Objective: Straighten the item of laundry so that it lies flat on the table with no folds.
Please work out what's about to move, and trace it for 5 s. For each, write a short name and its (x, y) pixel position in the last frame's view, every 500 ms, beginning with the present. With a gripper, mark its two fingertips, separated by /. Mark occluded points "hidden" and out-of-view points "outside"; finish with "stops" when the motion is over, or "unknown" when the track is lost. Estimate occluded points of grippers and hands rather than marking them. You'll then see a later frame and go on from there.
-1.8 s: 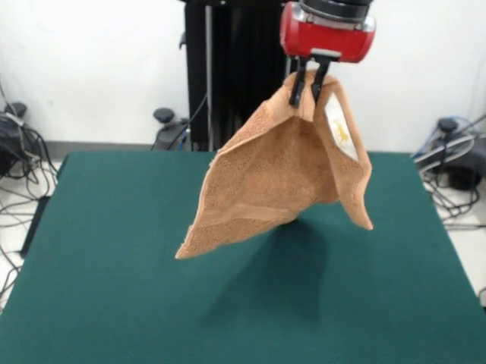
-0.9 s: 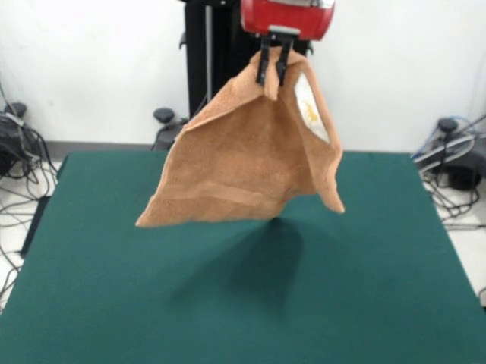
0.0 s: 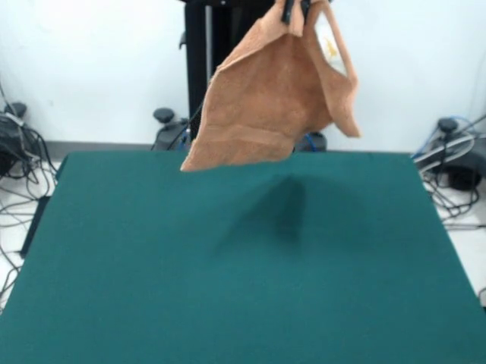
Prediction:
orange towel: (274, 89) (267, 67) (263, 59) (263, 69) (265, 85) (268, 101) (266, 111) (262, 120) (255, 124) (248, 130) (247, 137)
red robot gripper with black fingers: (285, 23)/(304, 24) outside outside outside (272, 26)/(289, 26) (274, 49)/(290, 48) (270, 62)/(286, 60) (263, 73)/(279, 72) (256, 80)/(272, 79) (252, 86)/(268, 84) (251, 91)/(268, 89)

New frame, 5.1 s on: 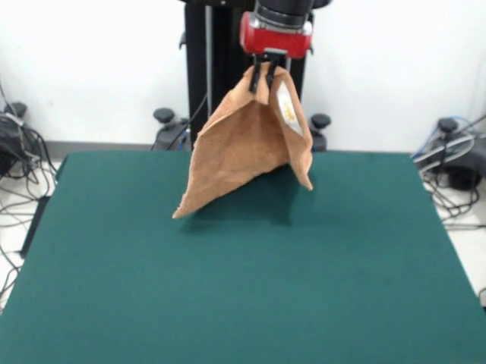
orange towel: (248, 139) (248, 144) (249, 146) (252, 149) (256, 152) (262, 153) (265, 155) (267, 158) (270, 161) (274, 162) (275, 162)
red robot gripper with black fingers: (252, 93)/(269, 91) (254, 98)/(270, 97) (254, 101)/(270, 99) (254, 105)/(271, 105) (258, 110)/(275, 109) (266, 114)/(283, 111) (272, 117)/(288, 114) (275, 120)/(291, 117) (282, 124)/(298, 121) (288, 126)/(304, 122) (289, 127)/(305, 122)

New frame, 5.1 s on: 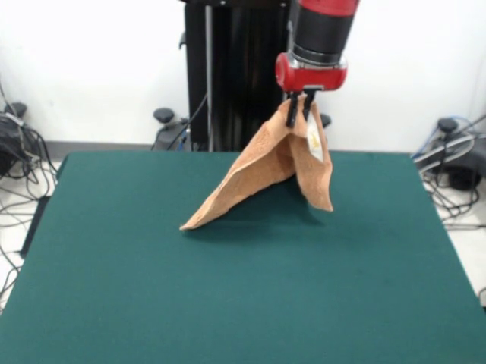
orange towel: (275, 162) (274, 167) (280, 173) (291, 178) (289, 180) (286, 183) (285, 184) (285, 184) (285, 184) (285, 184) (281, 189)
red robot gripper with black fingers: (289, 127)/(305, 122) (292, 132)/(308, 128) (308, 142)/(324, 137) (320, 147)/(336, 141) (320, 149)/(336, 143) (318, 151)/(334, 145) (318, 151)/(334, 145) (317, 151)/(333, 145) stops

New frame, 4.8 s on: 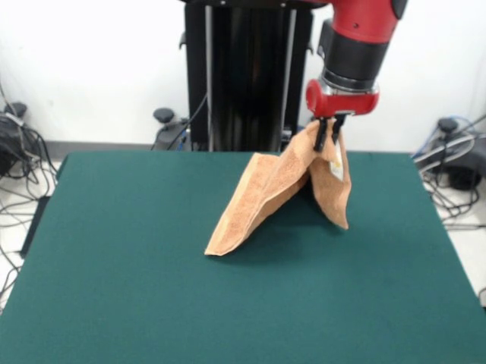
orange towel: (285, 184) (275, 197) stops
red robot gripper with black fingers: (317, 151)/(333, 145) (309, 152)/(338, 150) (308, 152)/(339, 150) (308, 152)/(339, 150) (305, 139)/(338, 138) (302, 134)/(338, 133) (298, 135)/(335, 133) (294, 135)/(330, 134) (295, 141)/(330, 140) (298, 148)/(332, 148) (298, 151)/(332, 150)

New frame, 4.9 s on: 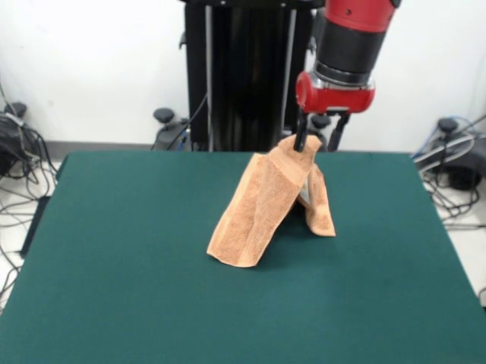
red robot gripper with black fingers: (298, 150)/(332, 150) (300, 152)/(333, 152) (298, 151)/(330, 151) (299, 151)/(331, 150) (299, 150)/(330, 150) (296, 149)/(326, 149) (285, 146)/(317, 146) (286, 144)/(307, 145) (288, 144)/(303, 145) stops

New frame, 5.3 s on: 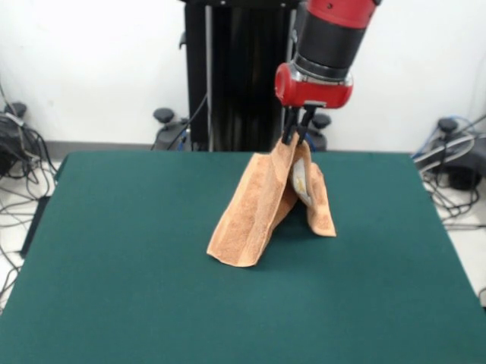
orange towel: (271, 201) (271, 202) (271, 202) (270, 204) (267, 216) (267, 229) (266, 232) (266, 232) (267, 232) (268, 231) (273, 226)
red robot gripper with black fingers: (286, 143)/(299, 144) (284, 145)/(298, 146) (284, 148)/(299, 149) (285, 150)/(300, 151) (288, 160)/(303, 160) (289, 174)/(304, 174) (288, 177)/(303, 177) (289, 178)/(305, 179) (292, 178)/(307, 179) (297, 178)/(312, 179) (320, 177)/(333, 177)

